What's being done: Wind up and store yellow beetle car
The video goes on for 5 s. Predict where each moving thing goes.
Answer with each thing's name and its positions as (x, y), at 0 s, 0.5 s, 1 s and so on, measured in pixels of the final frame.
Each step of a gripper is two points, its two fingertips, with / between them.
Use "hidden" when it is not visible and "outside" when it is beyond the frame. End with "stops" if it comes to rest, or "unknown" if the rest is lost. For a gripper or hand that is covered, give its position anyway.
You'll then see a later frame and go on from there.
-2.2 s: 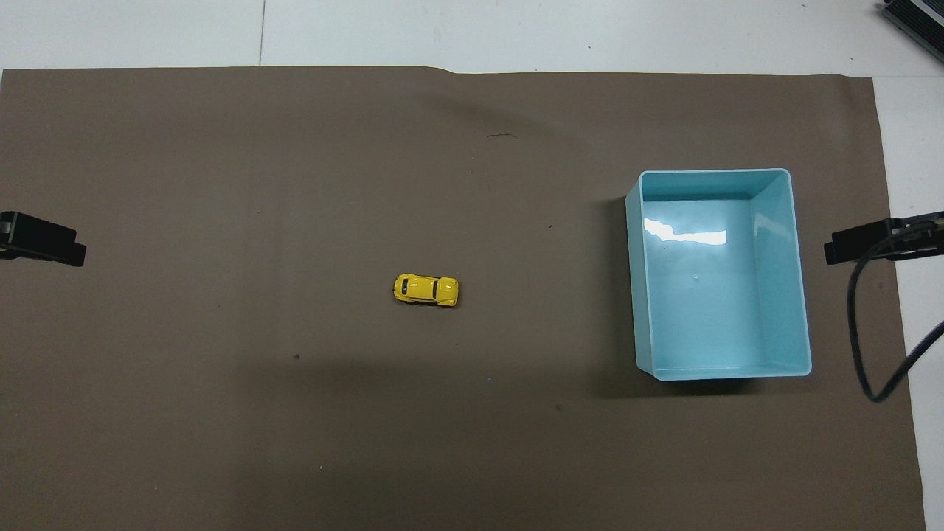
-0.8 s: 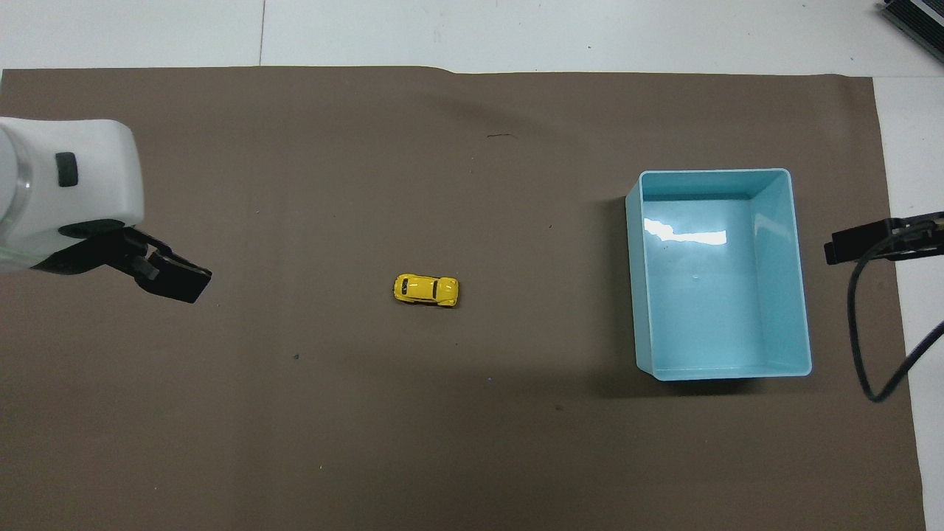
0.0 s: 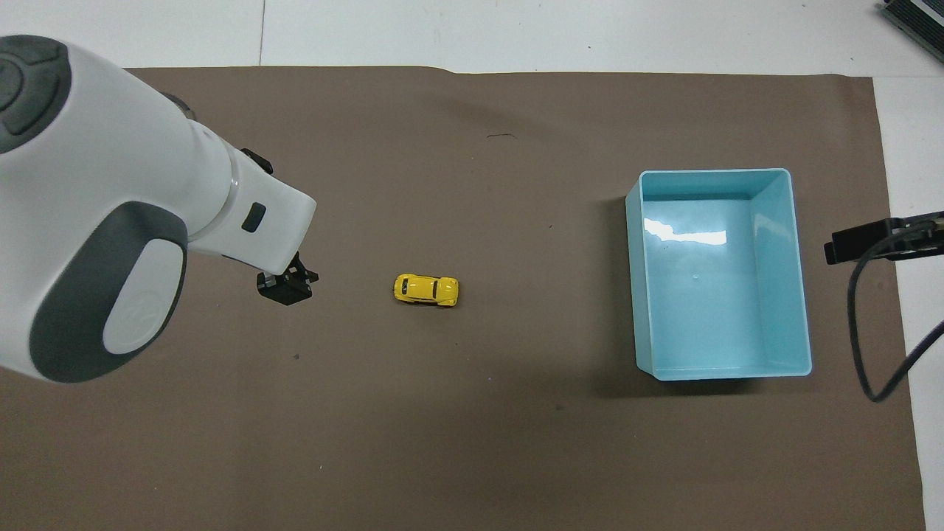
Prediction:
yellow toy beetle car: (426, 291) (426, 291) (426, 291) (426, 291) (426, 291) (423, 289) (402, 284) (366, 278) (330, 273) (314, 271) (401, 282)
robot's left gripper: (307, 275)/(284, 205) (361, 293)/(354, 230) (410, 310)/(407, 254) (421, 322)/(419, 269) (417, 304)/(416, 276) (416, 302)/(415, 278) (392, 298)/(391, 274) (356, 292)/(356, 268) (312, 282)/(313, 258) (289, 278)/(290, 254) (258, 288)/(256, 232)

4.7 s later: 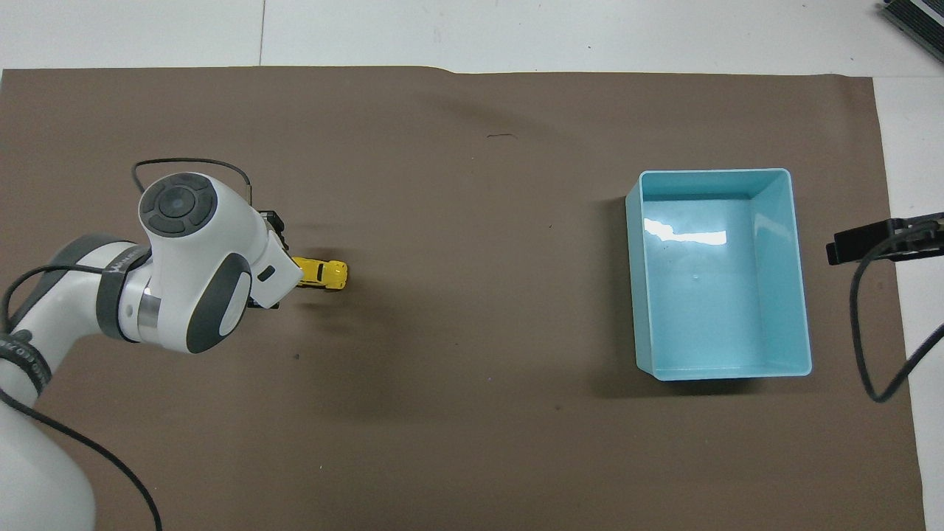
yellow toy beetle car: (316, 273) (473, 289) (574, 301) (586, 304) stops
robot's left gripper: (279, 289)/(281, 250) (249, 276)/(229, 220) (216, 224)/(152, 201) (131, 205)/(54, 202) (86, 251)/outside stops
robot's right gripper: (922, 247)/(835, 254) (921, 251)/(835, 258) (923, 263)/(841, 282) (893, 259)/(823, 301) (834, 254)/(795, 325) (739, 247)/(725, 319) (673, 255)/(669, 321) (639, 257)/(638, 318) (618, 263)/(618, 320) (607, 267)/(607, 322) (588, 271)/(589, 323)

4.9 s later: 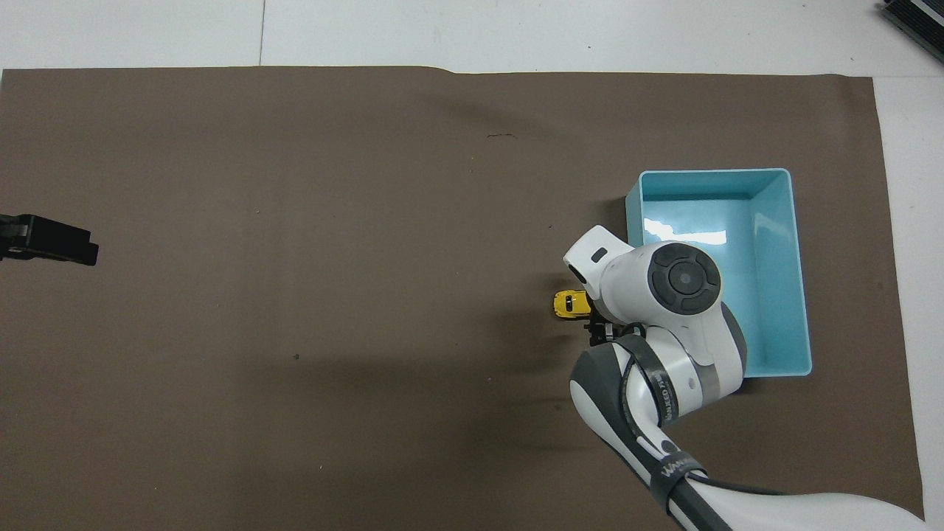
yellow toy beetle car: (586, 304) (586, 304) (584, 303) (576, 297) (585, 283) (631, 268) (700, 261) (714, 276) (708, 286) (702, 290) (694, 291)
robot's right gripper: (591, 269)/(591, 322) (588, 275)/(588, 320) (586, 287)/(586, 310) (577, 282)/(577, 304) (572, 269)/(572, 292) (638, 255)/(636, 280) (710, 242)/(711, 268) (715, 261)/(717, 285) (710, 272)/(713, 295) (700, 278)/(703, 300) (701, 267)/(707, 309)

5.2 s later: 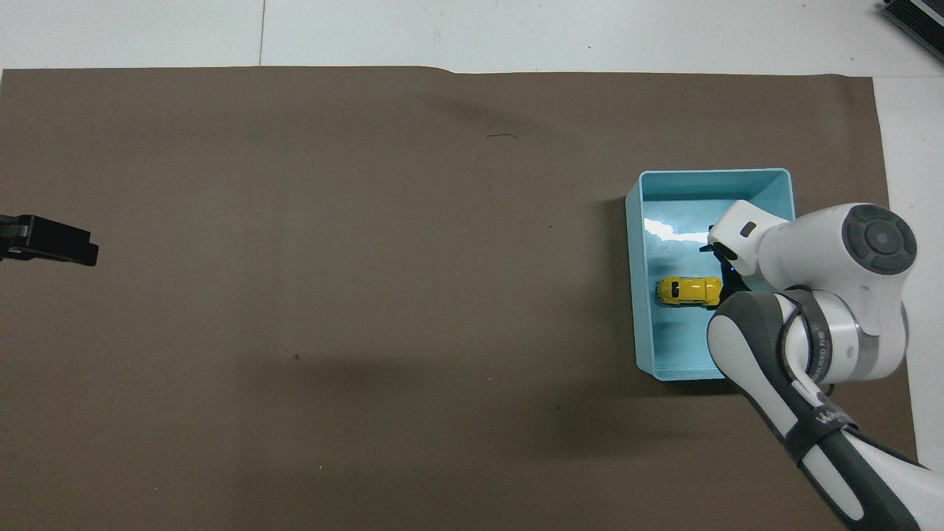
robot's right gripper: (705, 252)/(712, 305) (750, 215)/(748, 275) (822, 200)/(792, 260) (851, 209)/(798, 256) (869, 226)/(800, 249) (898, 233)/(819, 242) (914, 239)/(831, 245) (891, 243)/(806, 255) (880, 246)/(795, 261) (890, 246)/(805, 259) (890, 246)/(805, 259)

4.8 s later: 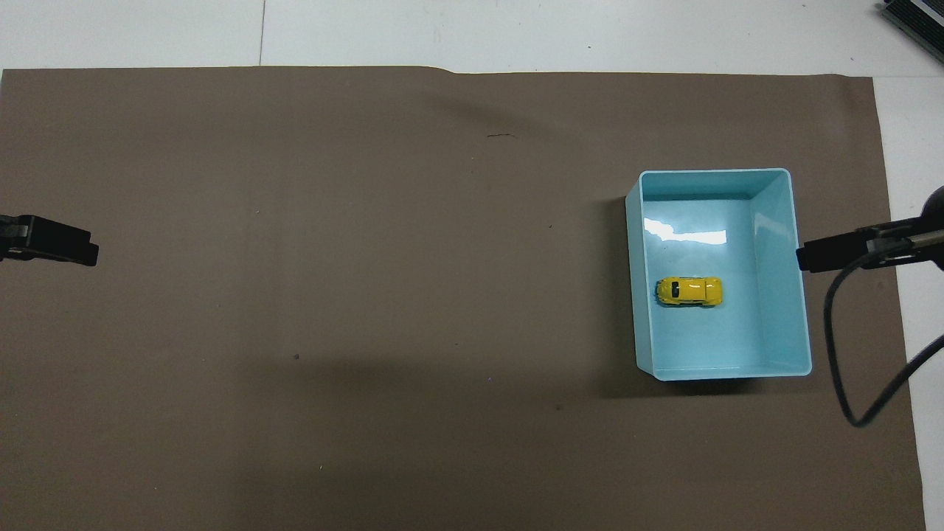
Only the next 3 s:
robot's right gripper: (890, 246)/(805, 259) (890, 246)/(805, 259) (887, 246)/(803, 259) (890, 246)/(806, 259) (907, 246)/(821, 256) stops

